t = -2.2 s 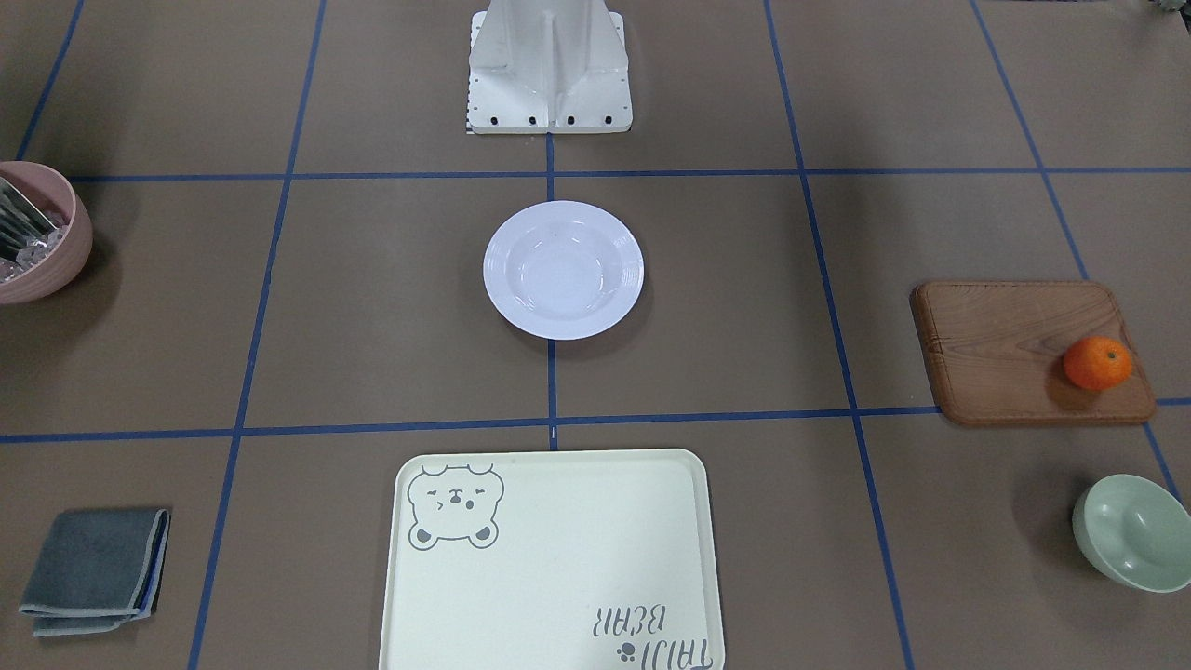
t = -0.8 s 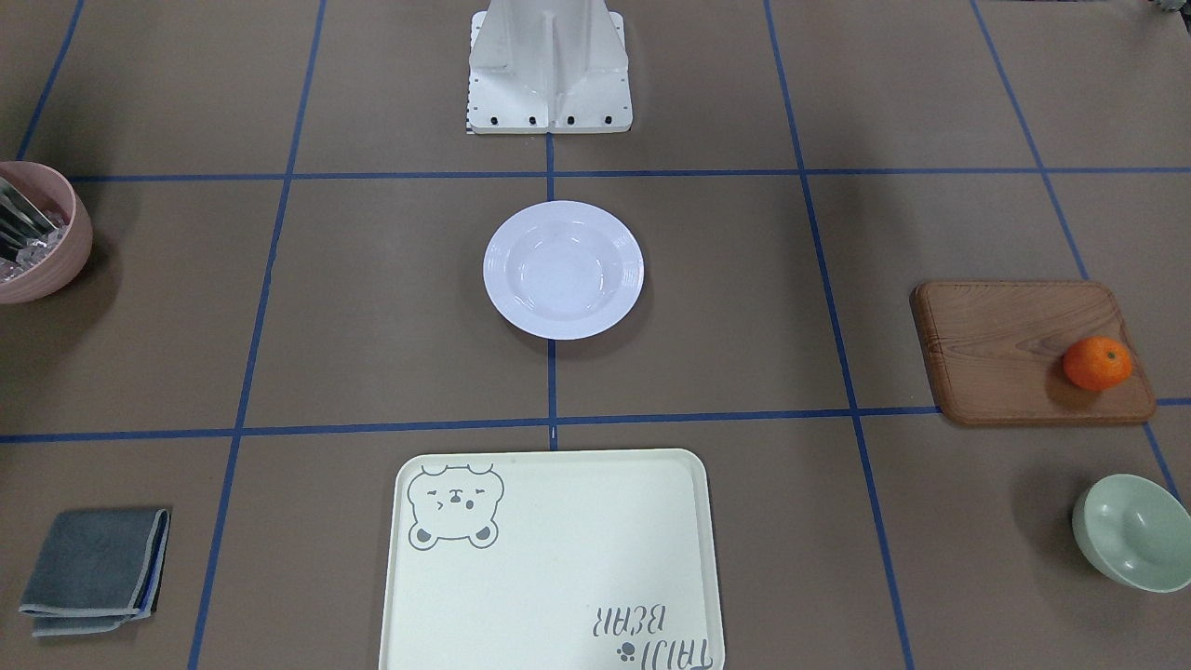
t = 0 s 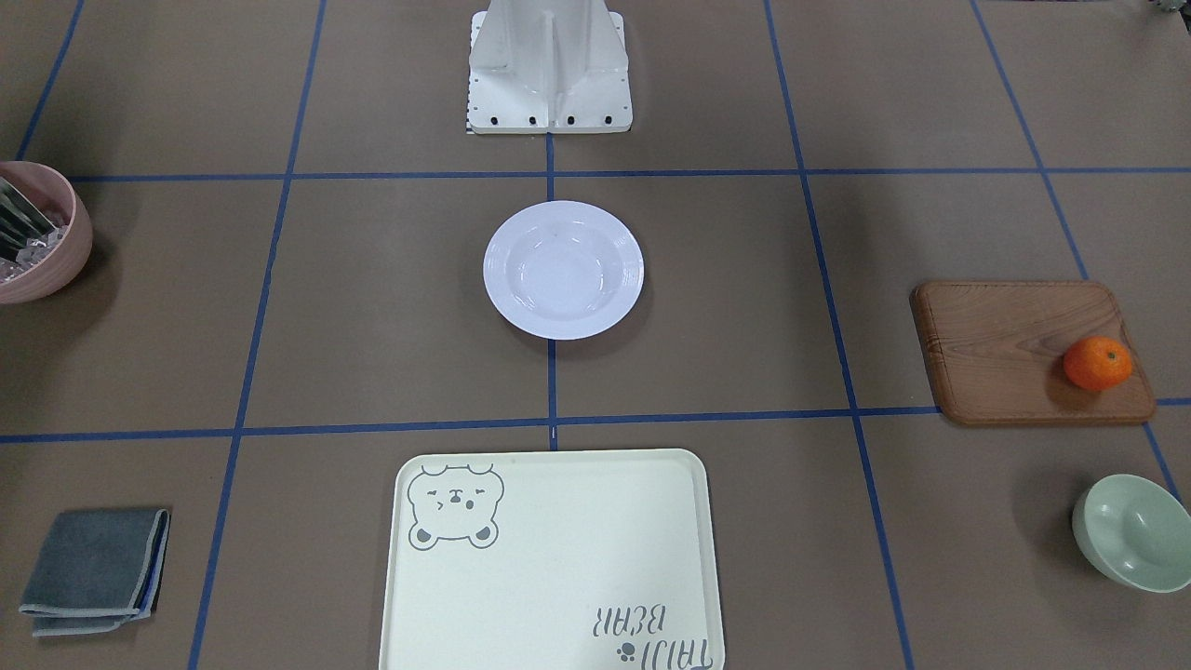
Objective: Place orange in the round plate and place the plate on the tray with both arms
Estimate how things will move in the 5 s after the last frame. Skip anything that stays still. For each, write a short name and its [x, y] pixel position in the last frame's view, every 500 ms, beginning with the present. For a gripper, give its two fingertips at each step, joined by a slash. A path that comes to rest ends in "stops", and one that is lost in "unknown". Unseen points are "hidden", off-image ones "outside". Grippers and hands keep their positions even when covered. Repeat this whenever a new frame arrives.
orange: [1098, 363] [1098, 363] [1098, 363] [1098, 363] [1095, 363] [1090, 363] [1084, 363] [1024, 354] [943, 339] [811, 313] [680, 286]
robot's left gripper: outside outside outside/[1143, 318] [1150, 355]/[1081, 338] [1136, 381]/[1067, 365] [1119, 384]/[1054, 368] [1101, 383]/[1049, 368] [1083, 377]/[1029, 363] [937, 359]/[882, 352] [727, 314]/[674, 317] [632, 275]/[582, 279]
robot's right gripper: outside outside [69, 284]/outside [105, 280]/[28, 283] [106, 281]/[28, 283] [104, 283]/[26, 284] [103, 284]/[25, 286] [111, 284]/[33, 286] [164, 276]/[90, 291] [221, 263]/[165, 274] [283, 250]/[242, 259]

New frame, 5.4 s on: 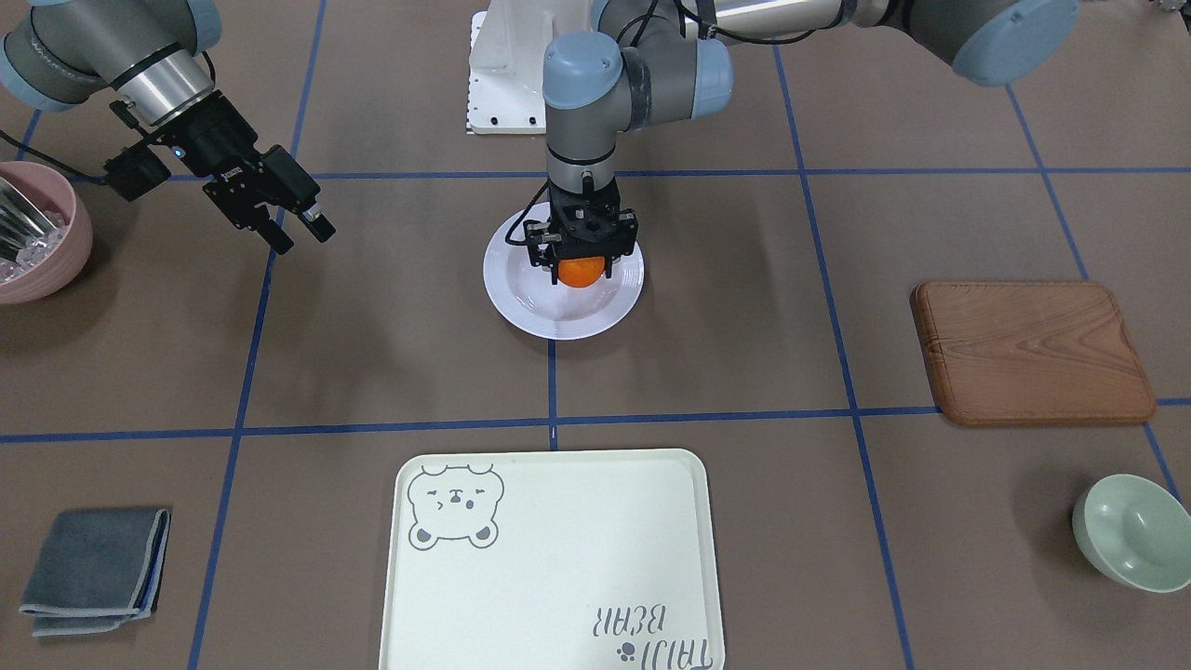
robot's left gripper: [606, 276]/[559, 281] [606, 280]/[547, 285] [636, 276]/[570, 274] [858, 323]/[781, 312] [1185, 355]/[1094, 331] outside outside stops
robot's right gripper: [327, 237]/[288, 250] [346, 233]/[308, 247] [369, 229]/[333, 242] [403, 217]/[375, 226] [435, 195]/[409, 204] [470, 170]/[444, 182] [525, 178]/[498, 187] [525, 211]/[494, 215] [527, 228]/[504, 230] [535, 234]/[514, 235] [533, 236]/[527, 236]

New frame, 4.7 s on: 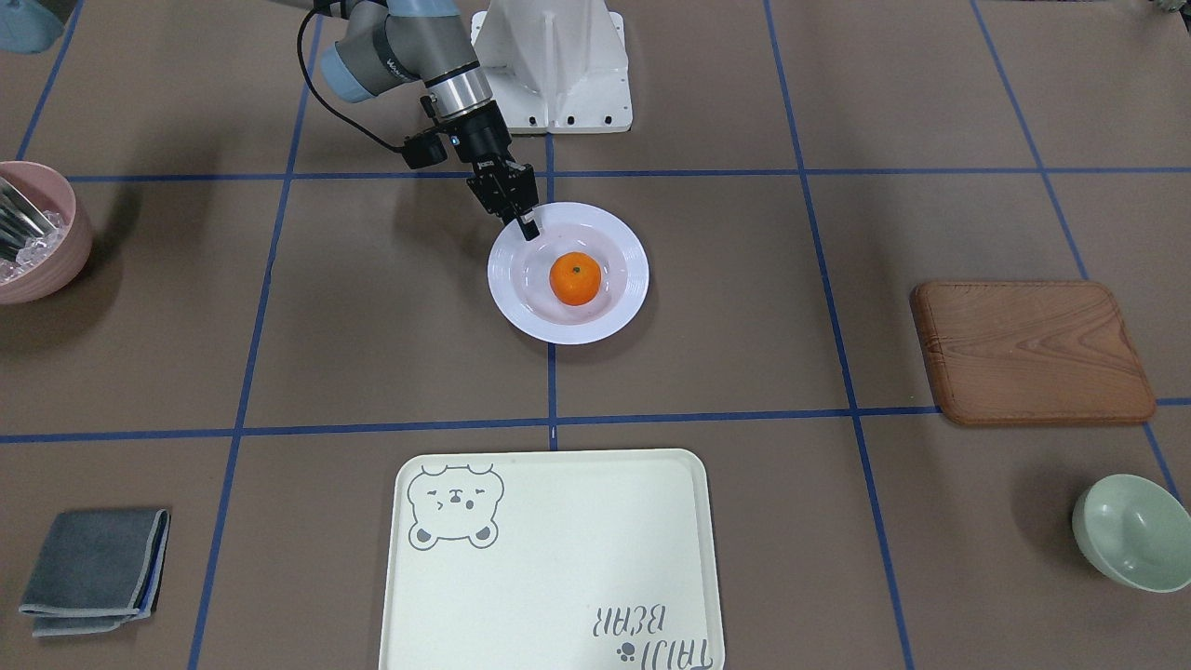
orange: [575, 279] [595, 284] [616, 289] [624, 322] [596, 443] [570, 561] [578, 587] stops
white round plate: [568, 274] [582, 272] [596, 270] [602, 297] [582, 415] [562, 529] [570, 556] stops
robot's right gripper: [532, 237]/[521, 238] [536, 230]/[533, 230] [545, 213]/[544, 214] [550, 215]/[549, 215] [533, 336]/[533, 336] [538, 450]/[538, 449] [554, 485]/[554, 484] [574, 470]/[560, 460] [537, 413]/[487, 396] [374, 405]/[302, 393] [100, 395]/[1, 399]

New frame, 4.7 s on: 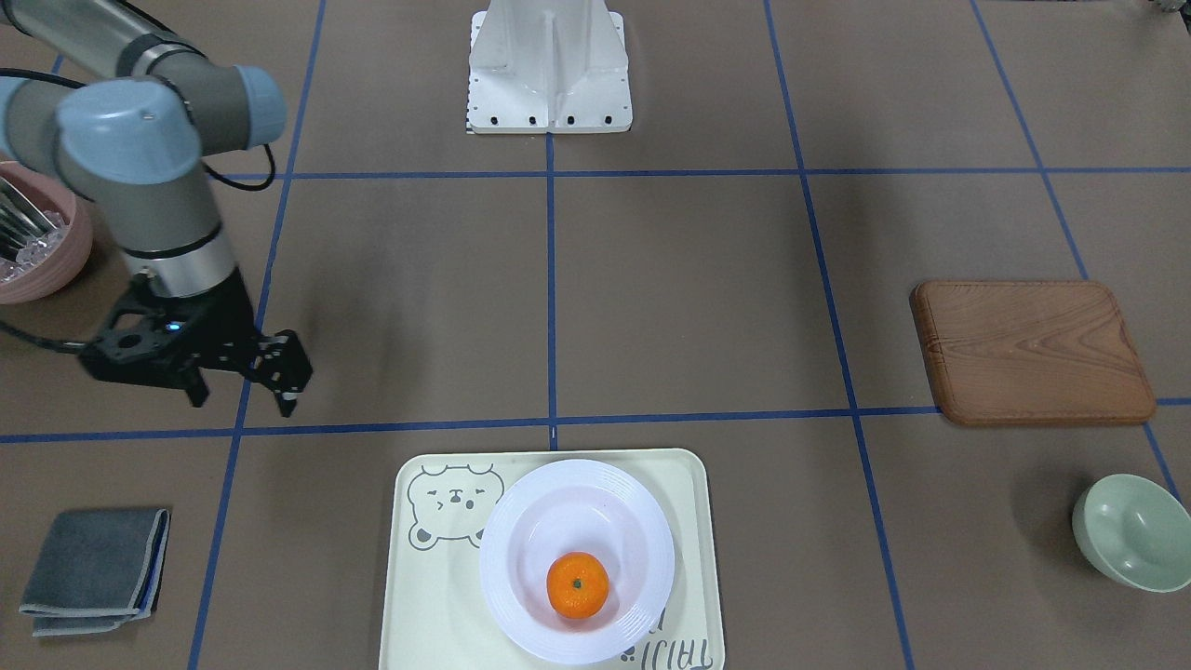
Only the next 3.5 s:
robot's right gripper: [289, 407]/[208, 400] outside outside outside outside stops

